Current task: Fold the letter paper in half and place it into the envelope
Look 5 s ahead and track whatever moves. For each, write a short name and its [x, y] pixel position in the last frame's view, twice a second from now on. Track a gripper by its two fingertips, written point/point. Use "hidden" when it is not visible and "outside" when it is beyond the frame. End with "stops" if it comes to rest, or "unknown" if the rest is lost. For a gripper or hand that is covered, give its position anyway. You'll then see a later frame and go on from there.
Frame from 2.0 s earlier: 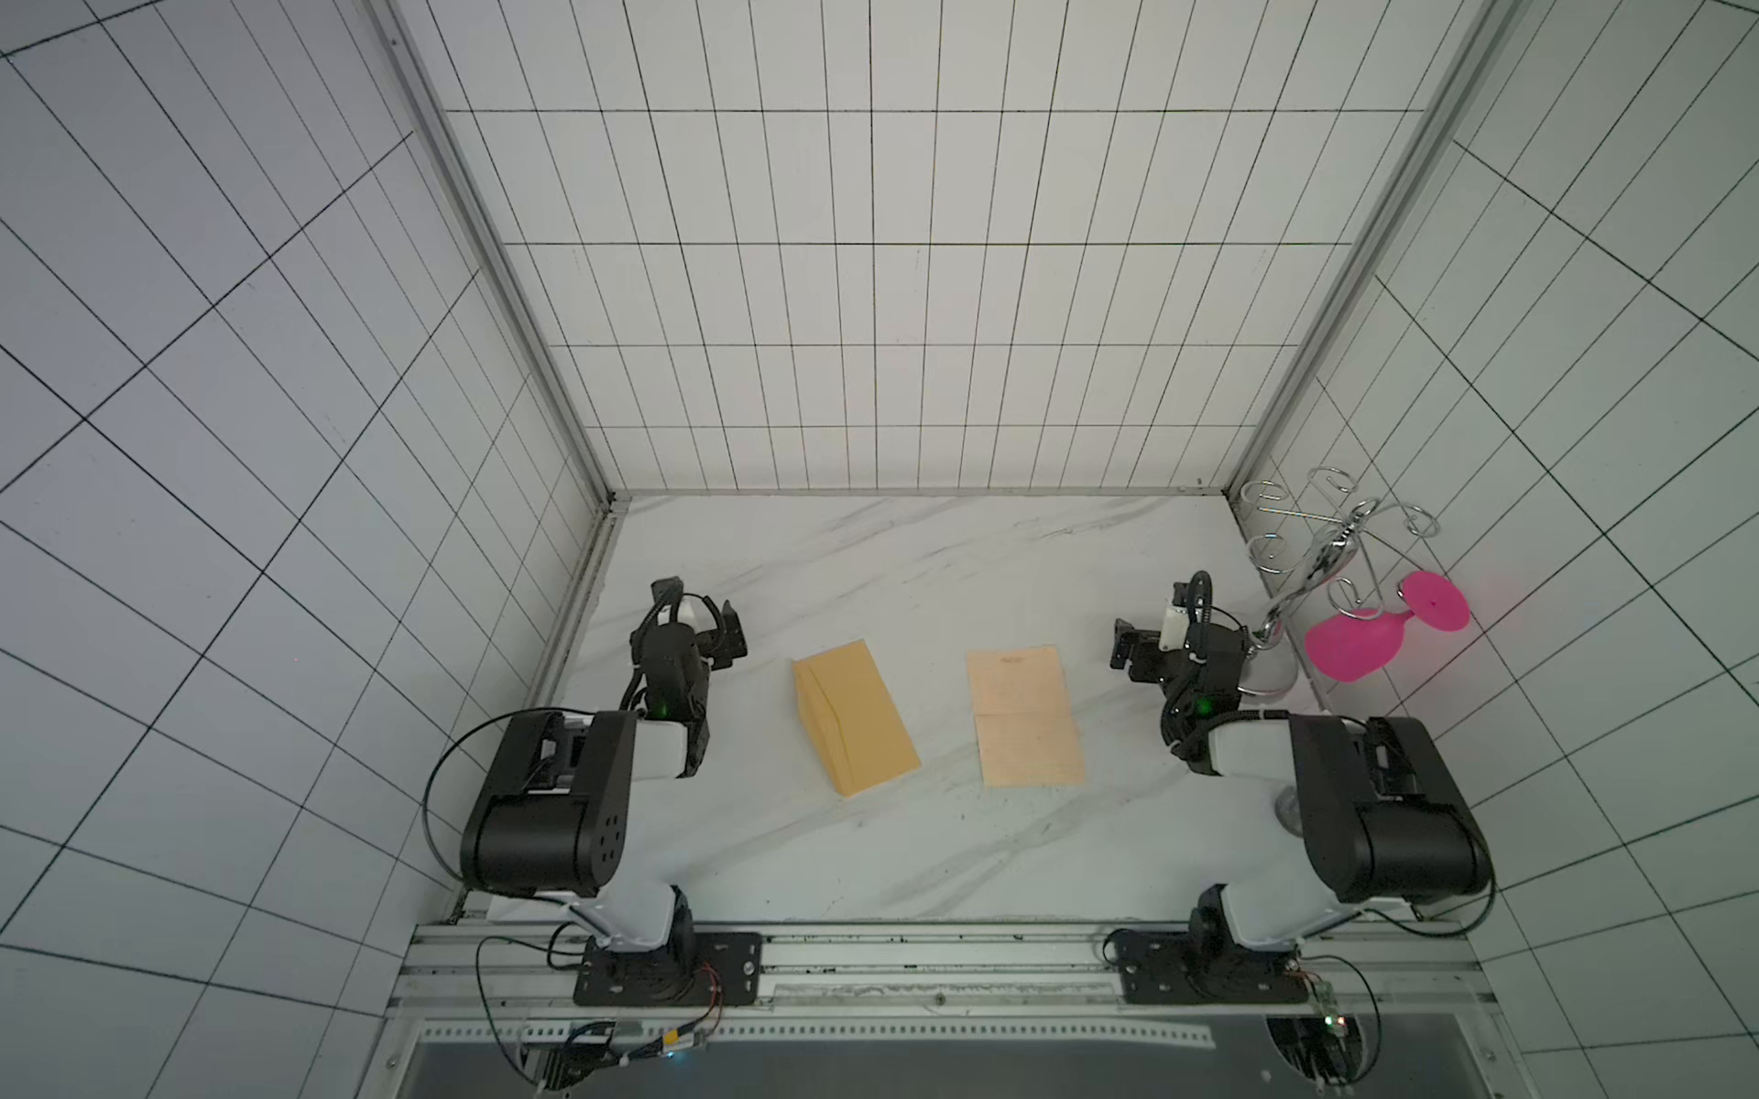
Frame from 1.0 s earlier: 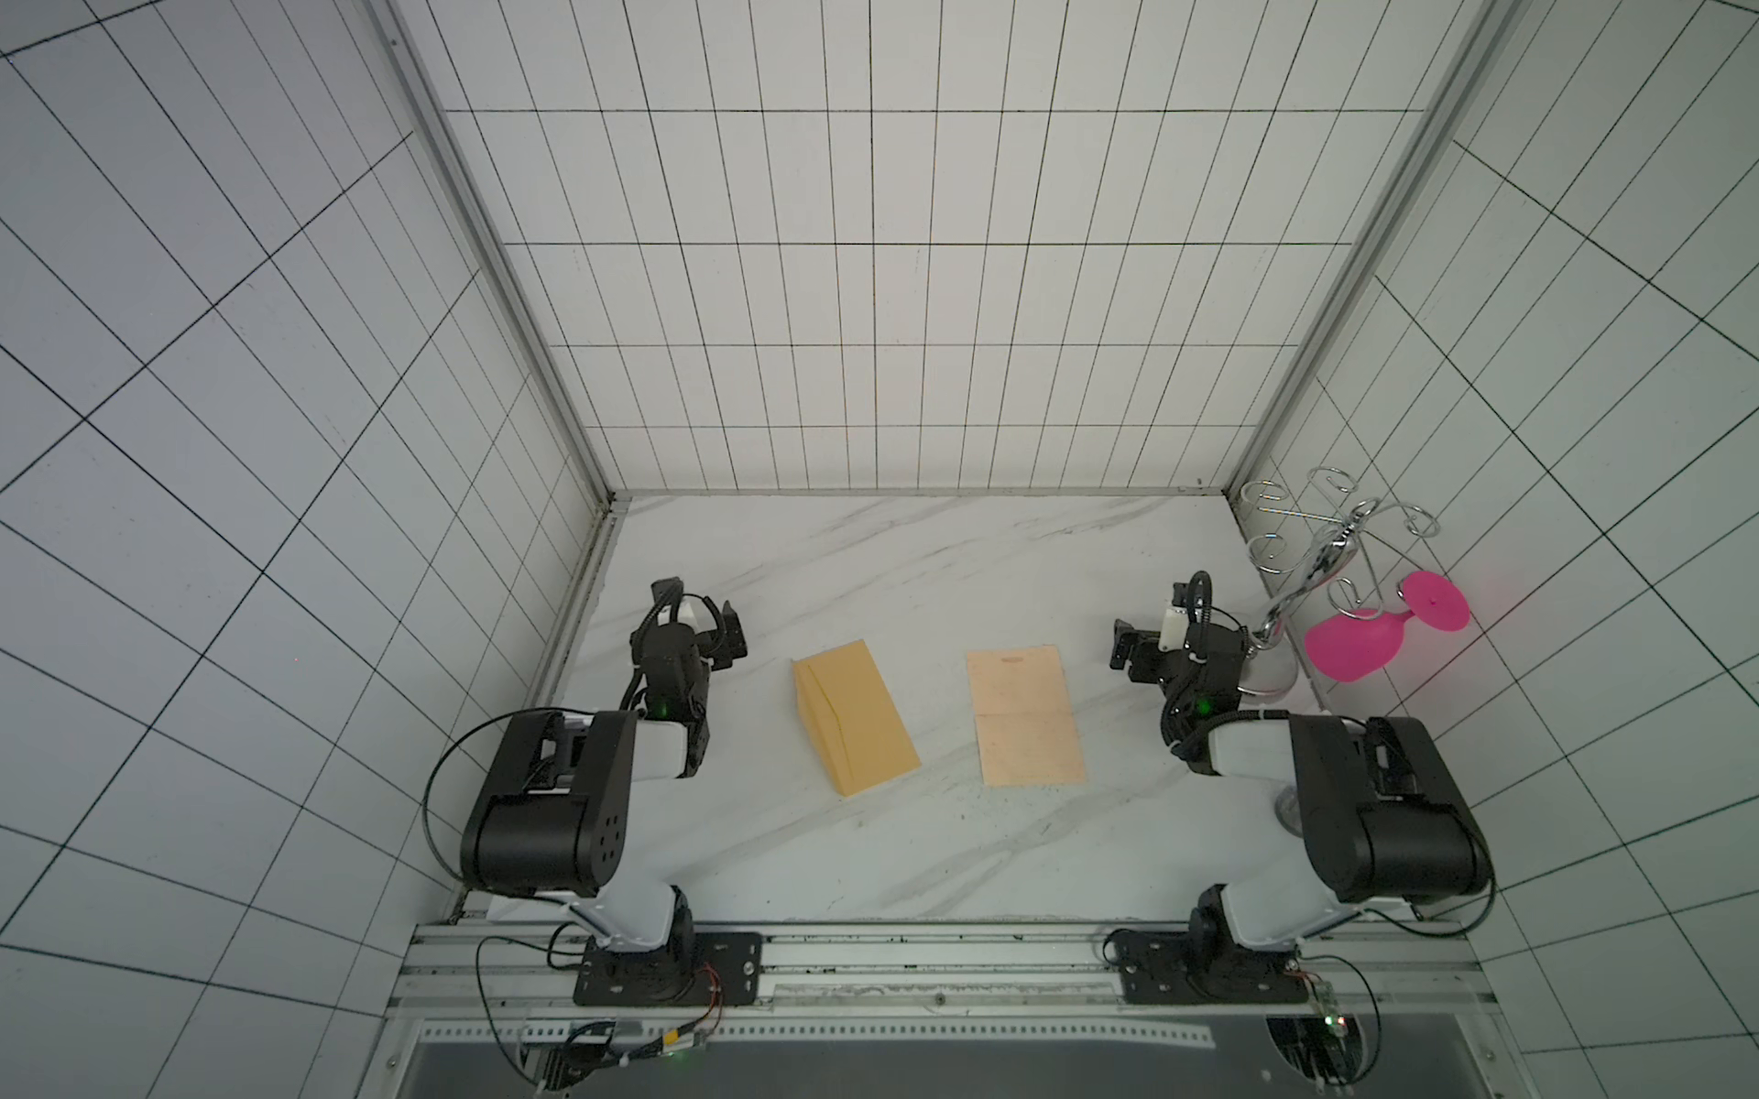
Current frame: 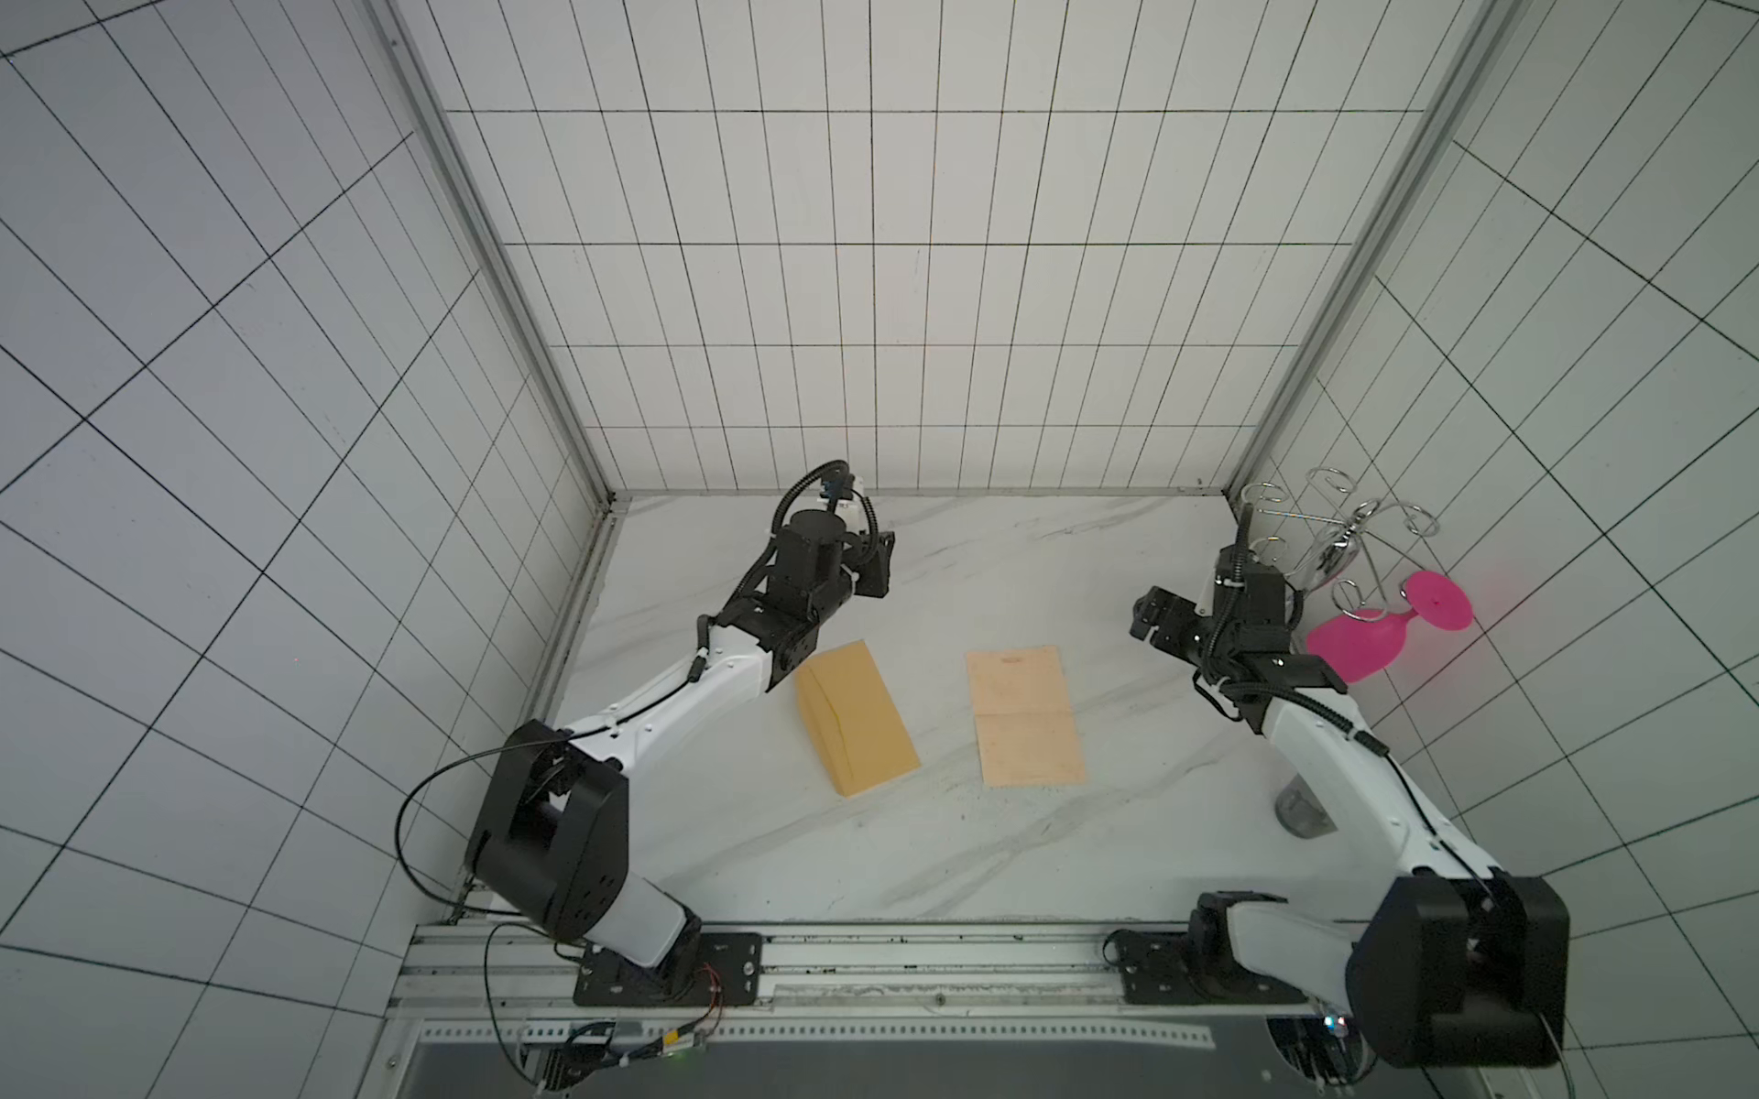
letter paper: [1023, 717] [1023, 717] [1023, 717] [1025, 715] [994, 694] [975, 680] stops
robot's left gripper: [865, 535]/[892, 537] [984, 623]/[986, 624] [999, 672]/[1001, 672] [995, 698]/[997, 698] [963, 677]/[965, 677] [946, 671]/[948, 671] [946, 675]/[949, 675] [947, 679]/[949, 679] stops
robot's right gripper: [1137, 604]/[1198, 632] [1092, 668]/[1160, 684] [1073, 686]/[1134, 699] [1075, 703]/[1143, 708] [1048, 740]/[1104, 696] [1002, 782]/[1028, 715] [945, 774]/[979, 712] [923, 738]/[964, 686] [935, 727]/[972, 681] [948, 728]/[977, 676] [967, 721]/[971, 710]

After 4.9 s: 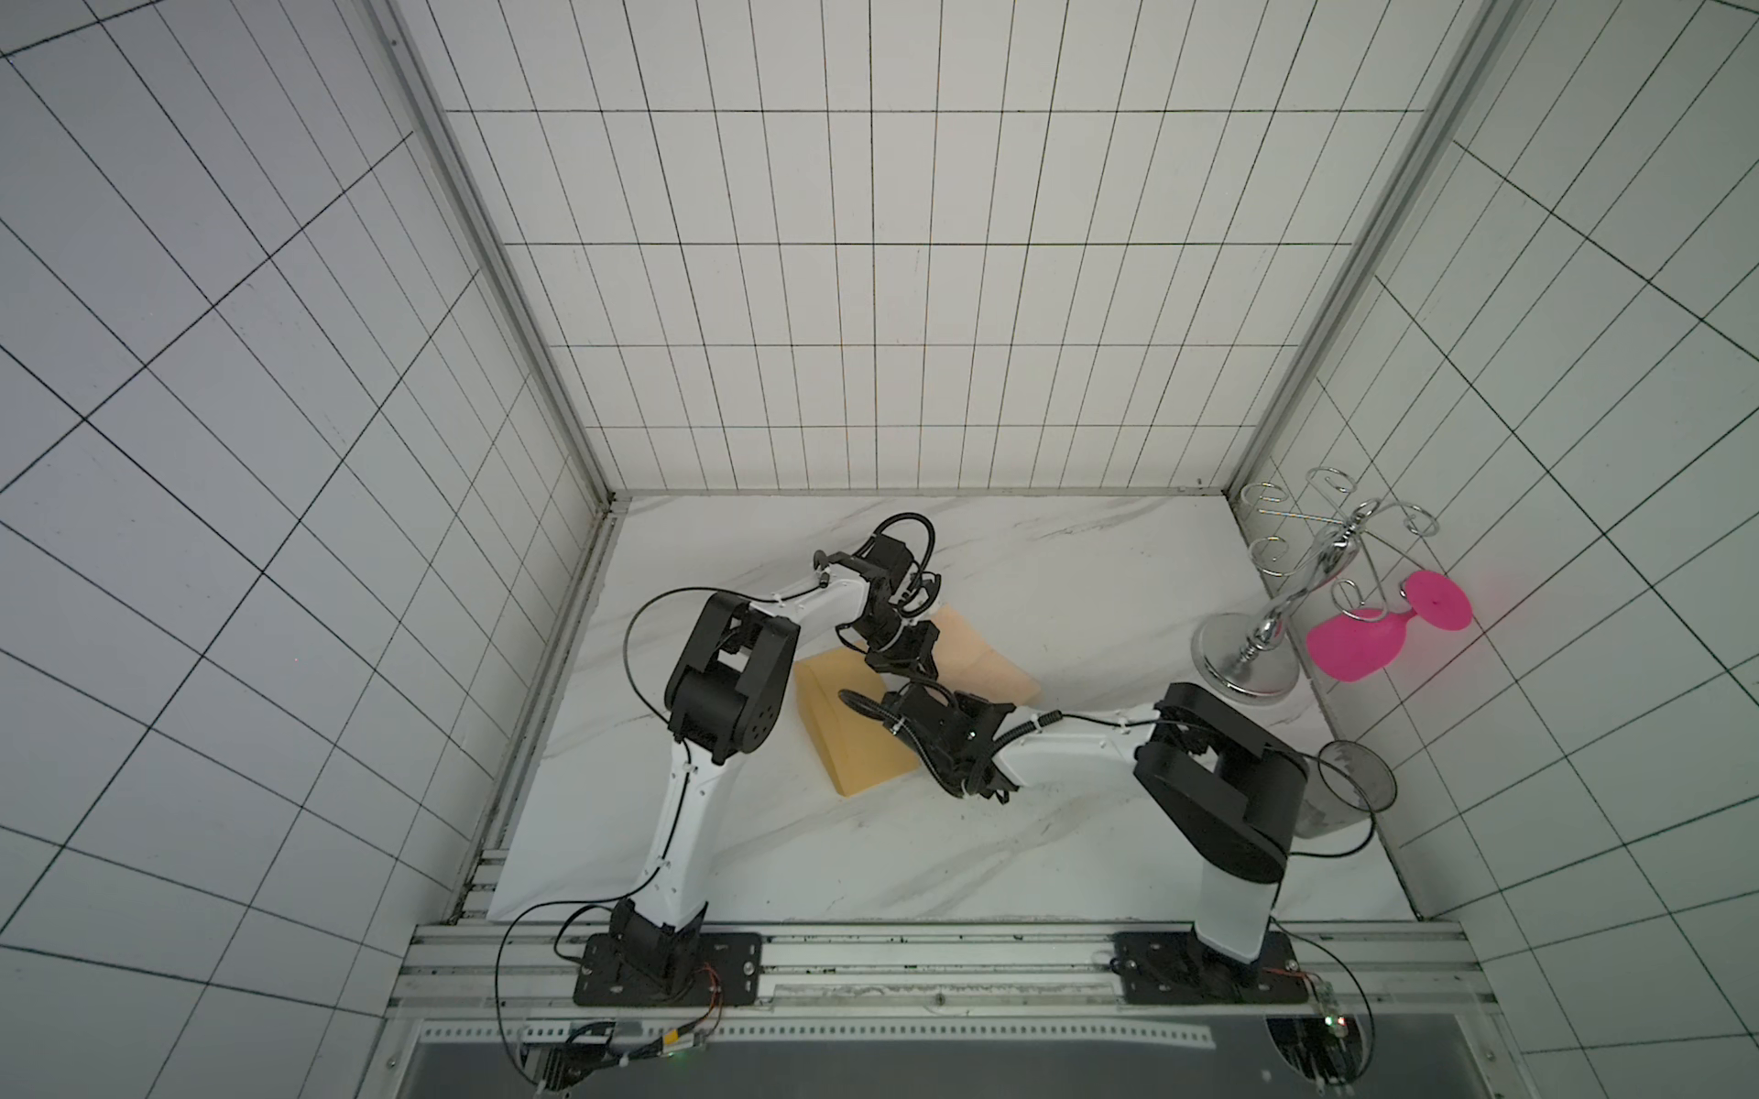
letter paper: [967, 679] [967, 681] [965, 690] [956, 699] [943, 690] [938, 690] [954, 700] [959, 723] [959, 736] stops
robot's left gripper: [933, 682]/[935, 682] [923, 678]/[966, 680] [841, 605]/[892, 601] [826, 630]/[877, 625] [830, 640]/[881, 635] [839, 644]/[888, 638] [880, 658]/[913, 657] [920, 659]/[928, 659] [946, 680]/[948, 680] [953, 693]/[955, 693] [951, 696]/[953, 696]
robot's right gripper: [965, 722]/[971, 705] [976, 724]/[977, 720] [979, 730]/[980, 727] [954, 737]/[955, 735] [946, 675]/[947, 675] [941, 656]/[942, 657] [983, 669]/[984, 670] [988, 703]/[990, 704] [987, 716]/[989, 716] stops

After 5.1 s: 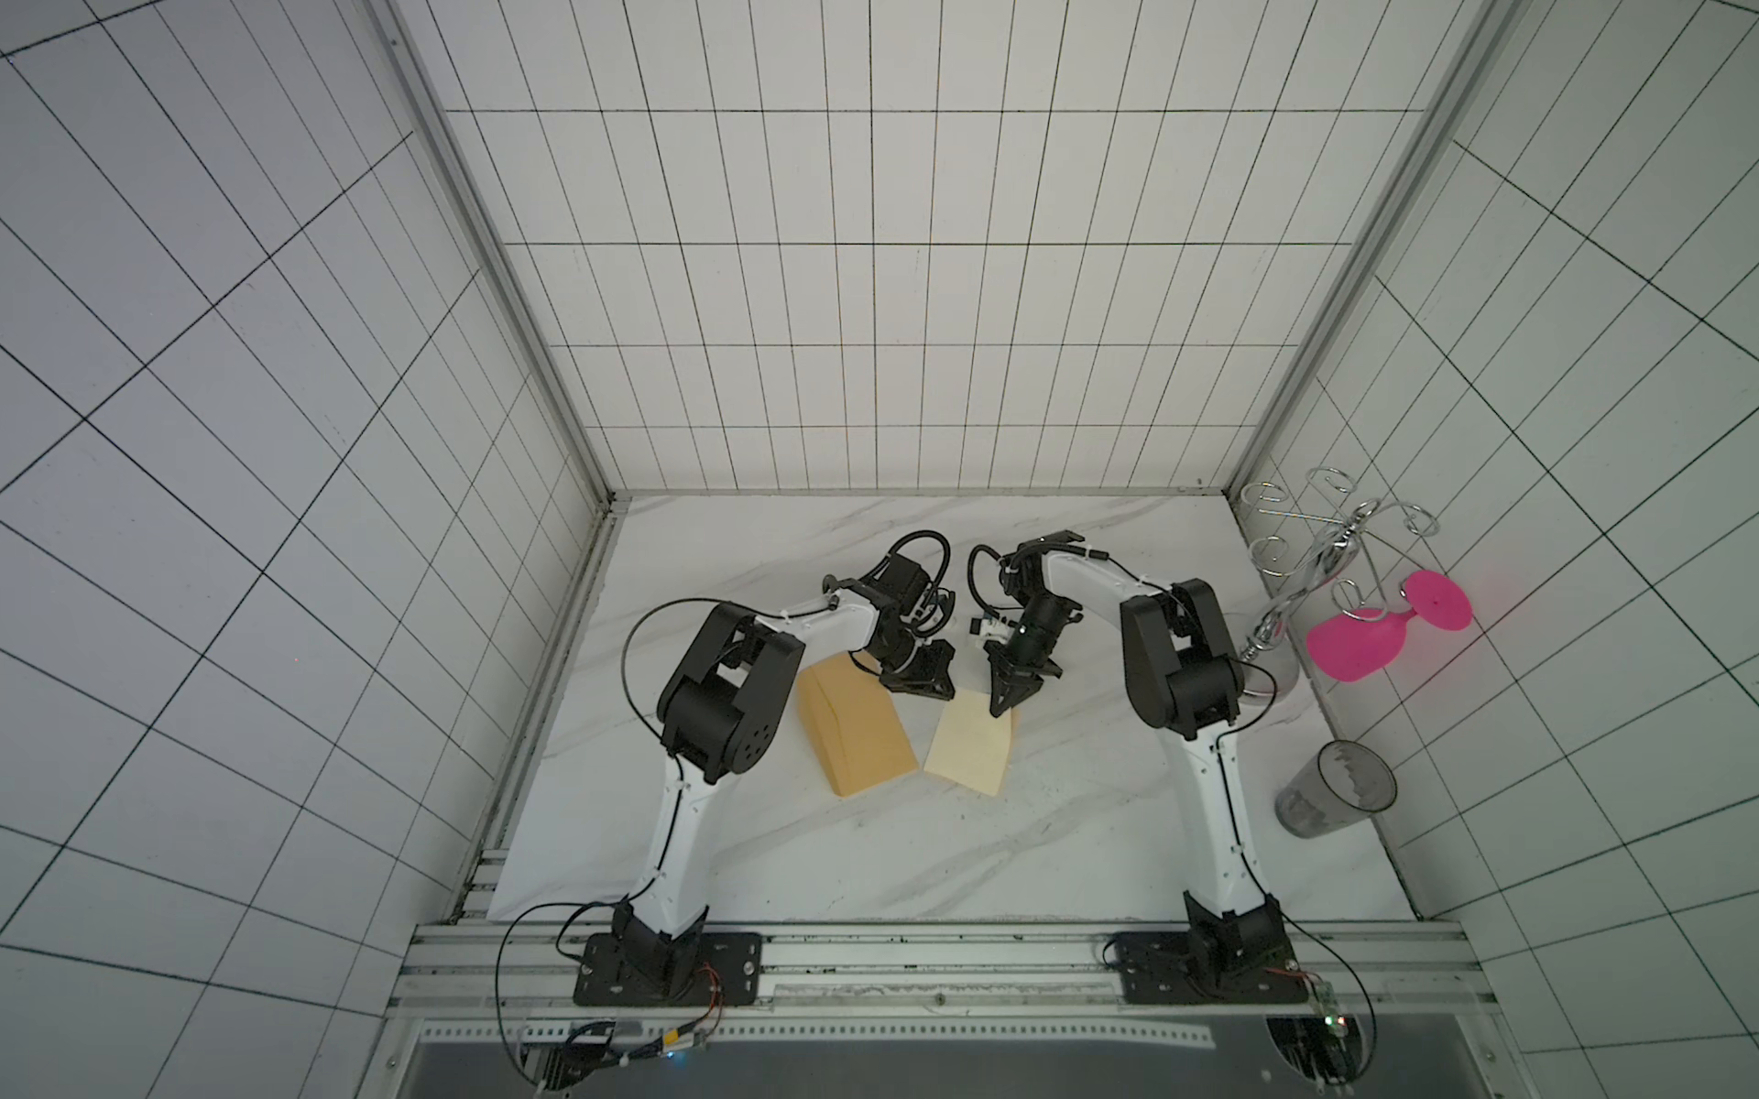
letter paper: [970, 742] [989, 703] [994, 683] [999, 680] stops
robot's left gripper: [952, 696]/[954, 696] [953, 708]/[955, 708] [949, 715]/[951, 715] [962, 729]/[964, 729] [946, 699]/[948, 699] [979, 635]/[981, 635] [989, 648]/[991, 648] [968, 658]/[970, 658] [969, 706]/[971, 706] [966, 646]/[968, 646] [965, 676]/[967, 676]
robot's right gripper: [998, 715]/[1000, 715] [1006, 676]/[1008, 676] [995, 662]/[1008, 661] [975, 648]/[1027, 635] [1018, 621]/[1046, 612] [1032, 665]/[1034, 665] [1011, 685]/[1013, 686] [1016, 695]/[1018, 696] [1022, 656]/[1024, 657] [1009, 637]/[1010, 638] [985, 650]/[987, 651]

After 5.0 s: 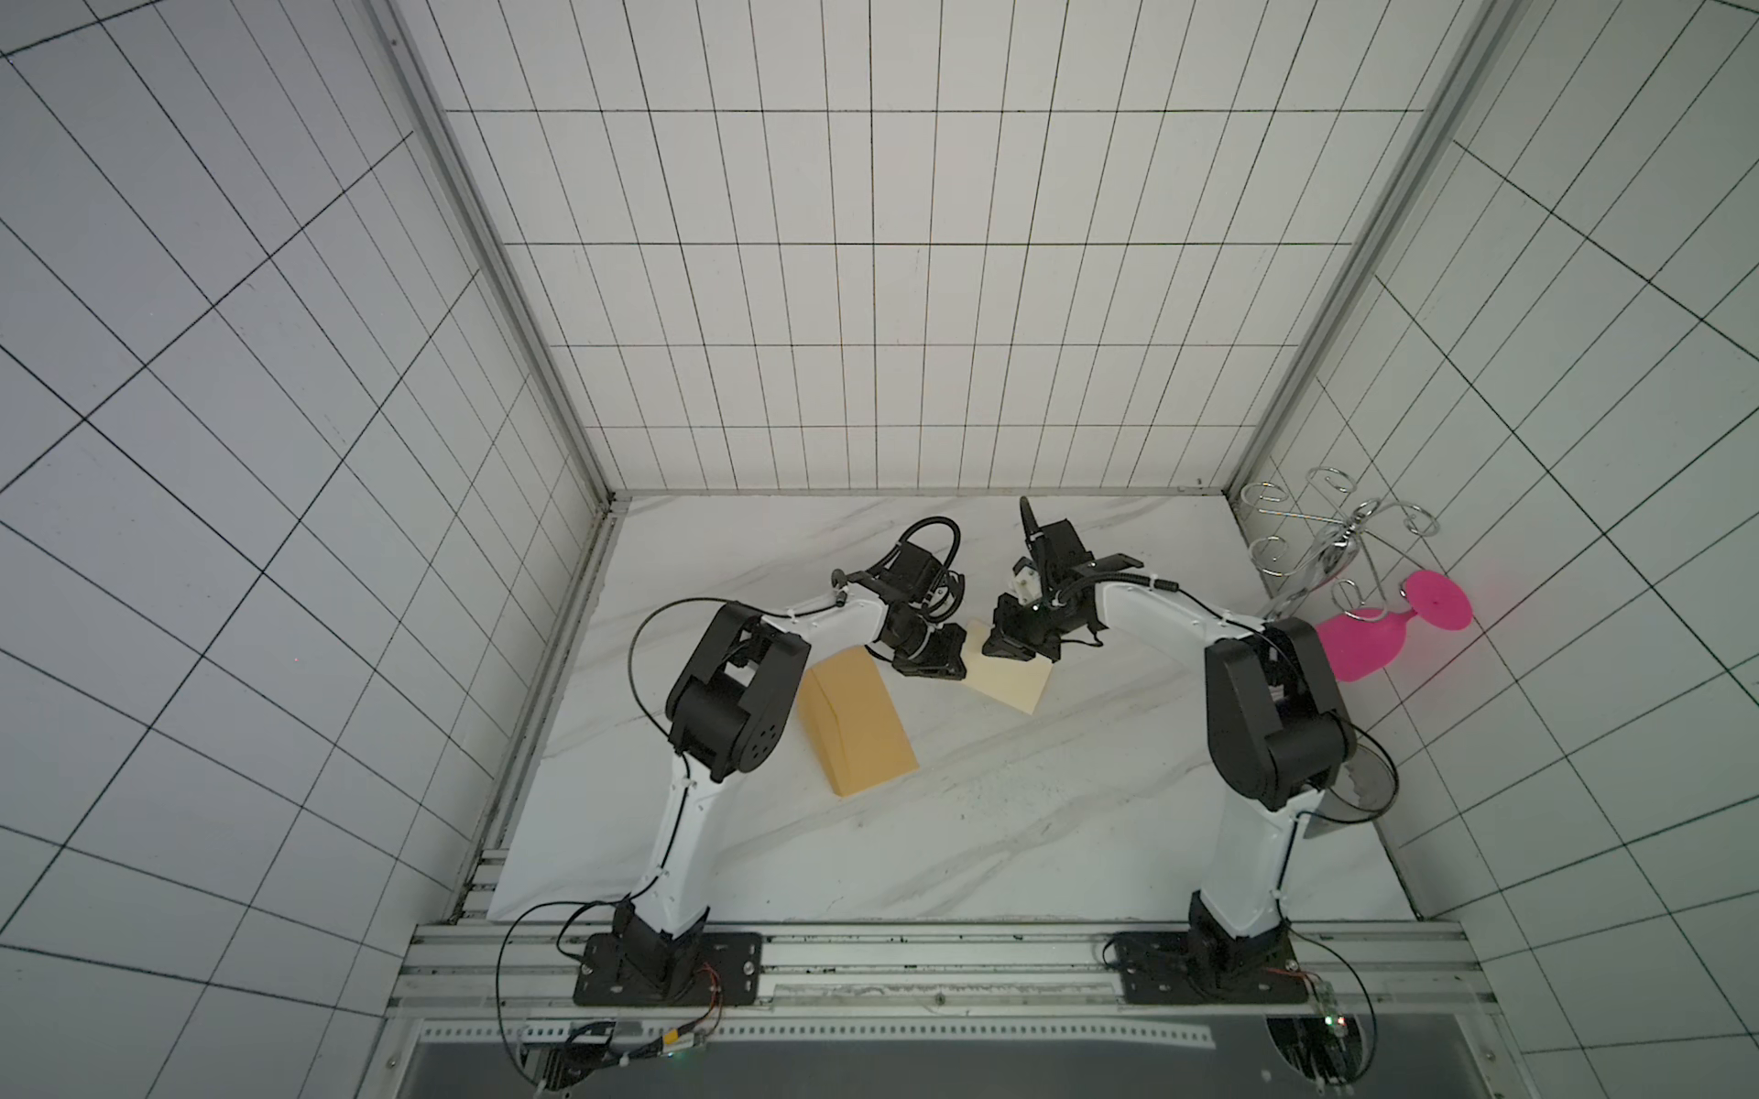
robot's left gripper: [965, 676]/[967, 676] [963, 681]/[964, 681] [963, 681]/[965, 681] [962, 681]/[964, 681] [961, 682]/[963, 682] [958, 688]/[960, 689] [978, 670]/[1000, 673] [953, 608]/[980, 607] [972, 631]/[998, 632] [939, 673]/[962, 677] [963, 637]/[983, 638]
robot's right gripper: [985, 650]/[987, 651] [981, 677]/[983, 678] [970, 686]/[972, 687] [975, 690]/[976, 692] [1008, 706]/[1009, 707] [1039, 713]/[1041, 714] [1054, 675]/[1066, 683] [1056, 701]/[1059, 703] [1034, 718]/[1036, 719] [1046, 704]/[1066, 719] [1036, 673]/[1052, 689]

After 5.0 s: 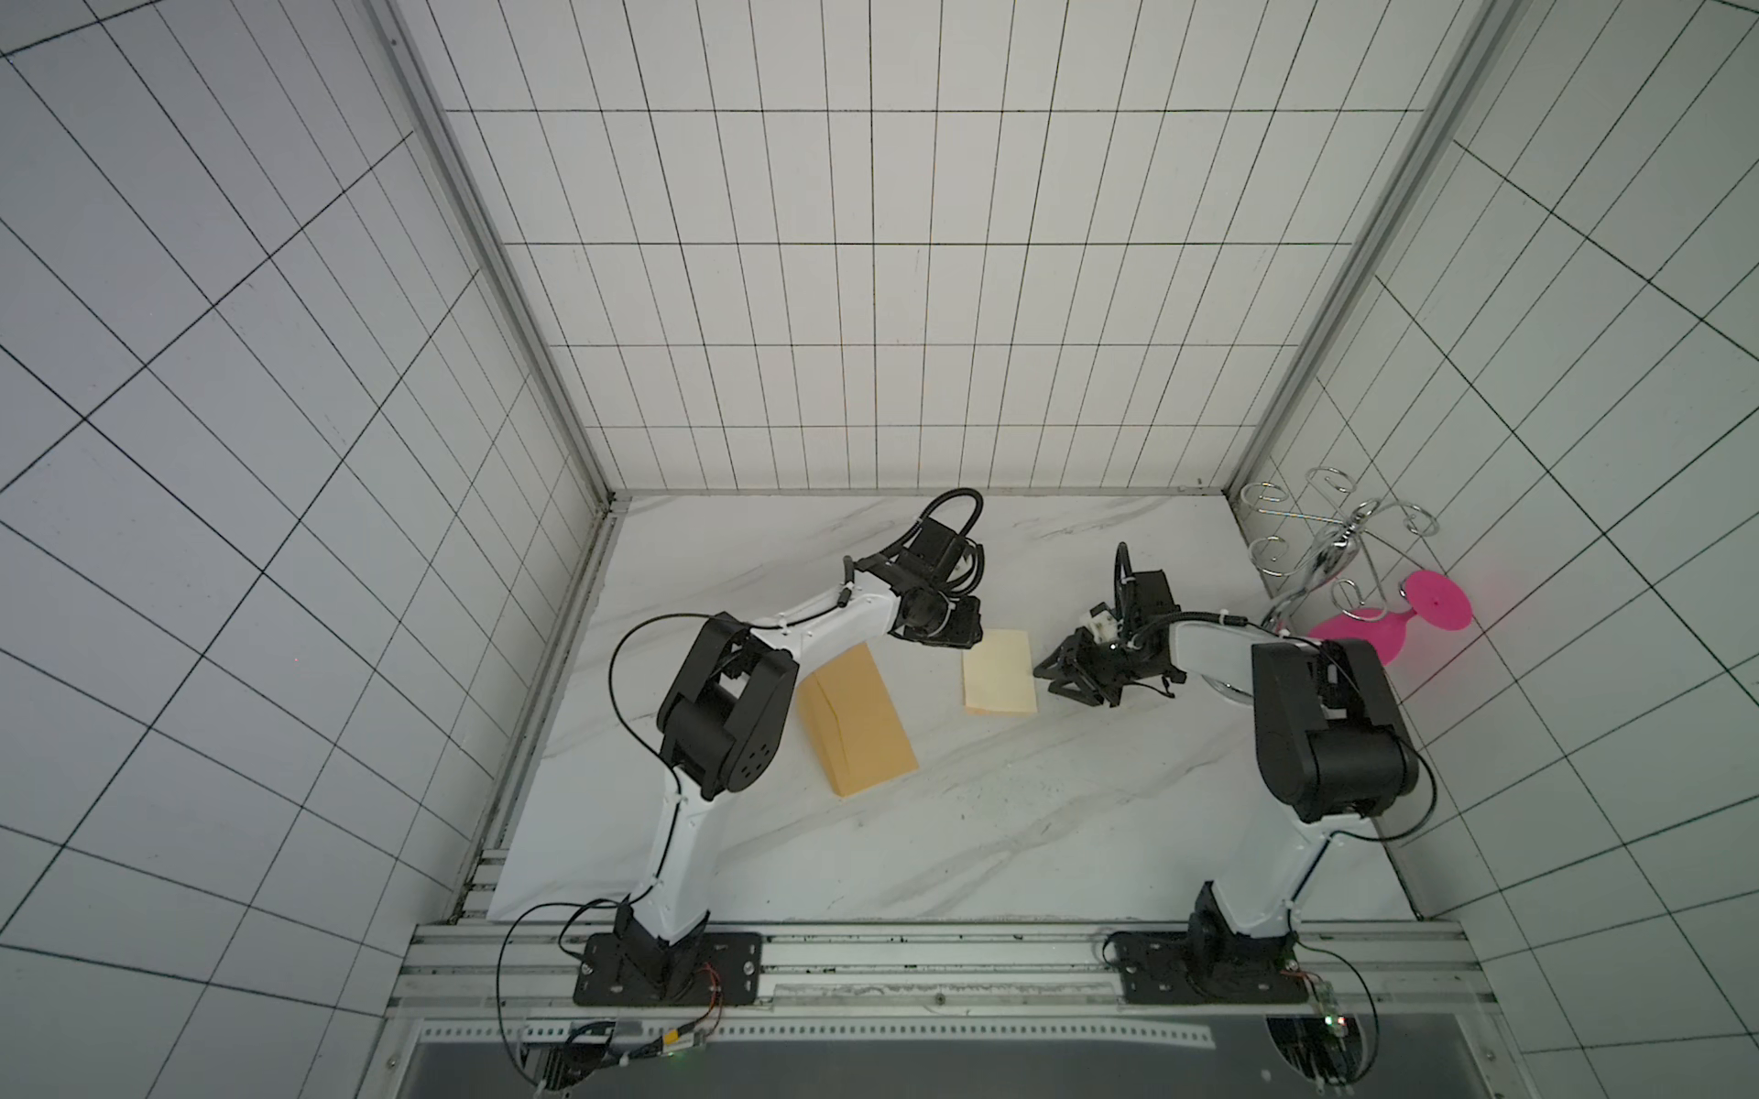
letter paper: [998, 670] [998, 670] [998, 670] [998, 670] [998, 673] [1014, 624] [1020, 629] [1020, 629] [1024, 627] [1013, 668] [988, 736]
robot's left gripper: [963, 637]/[983, 638] [984, 687]/[999, 689] [985, 687]/[997, 689] [985, 688]/[996, 690] [962, 685]/[996, 691] [868, 594]/[913, 595] [774, 717]/[822, 697] [778, 743]/[821, 719] [812, 737]/[814, 736] [828, 709]/[831, 709] [837, 707]/[840, 707]
robot's right gripper: [1036, 673]/[1052, 689] [1030, 670]/[1045, 686] [1022, 662]/[1038, 676] [1006, 659]/[1018, 669] [1015, 672]/[1016, 673] [1029, 616]/[1032, 616] [1029, 624]/[1032, 625] [1027, 625]/[1029, 625] [1034, 621]/[1036, 621] [1044, 629]/[1046, 629] [1014, 719]/[1015, 716]

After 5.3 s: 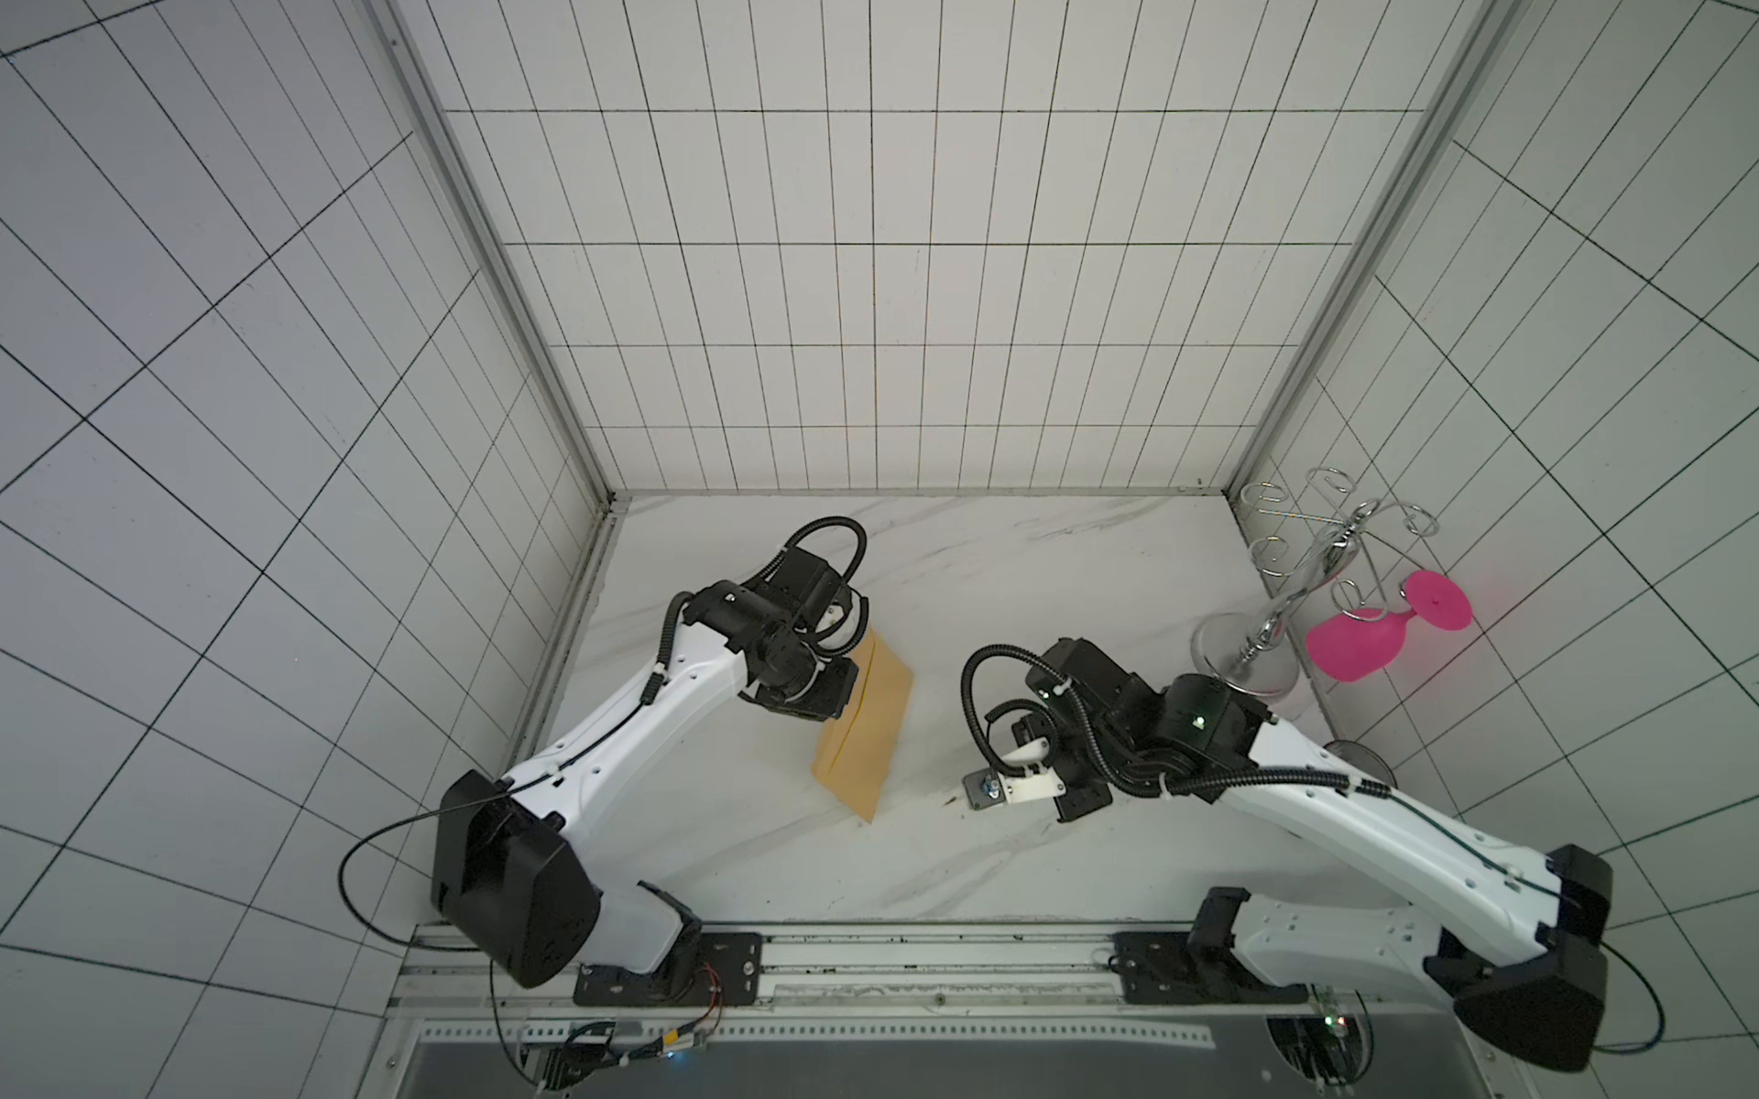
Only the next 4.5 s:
letter paper: [973, 778] [929, 769] [896, 778] [879, 782] [866, 783] [873, 774] stops
brown envelope: [866, 723] [882, 778] stops
robot's left gripper: [836, 710]/[839, 710] [856, 752]/[859, 754] [872, 736]/[874, 739] [876, 734]/[877, 737] [868, 737]/[870, 740] [870, 737]/[871, 740] [873, 742]/[874, 745] [869, 748]/[871, 751] [866, 759]/[868, 762] [869, 764]/[870, 767]
robot's right gripper: [1012, 777]/[1011, 774] [955, 755]/[953, 753] [915, 768]/[913, 765] [894, 762]/[893, 759] [884, 755]/[883, 752] [899, 730]/[898, 727] [910, 726]/[909, 724] [926, 720]/[925, 718] [928, 741]/[928, 739] [927, 748]/[926, 745]

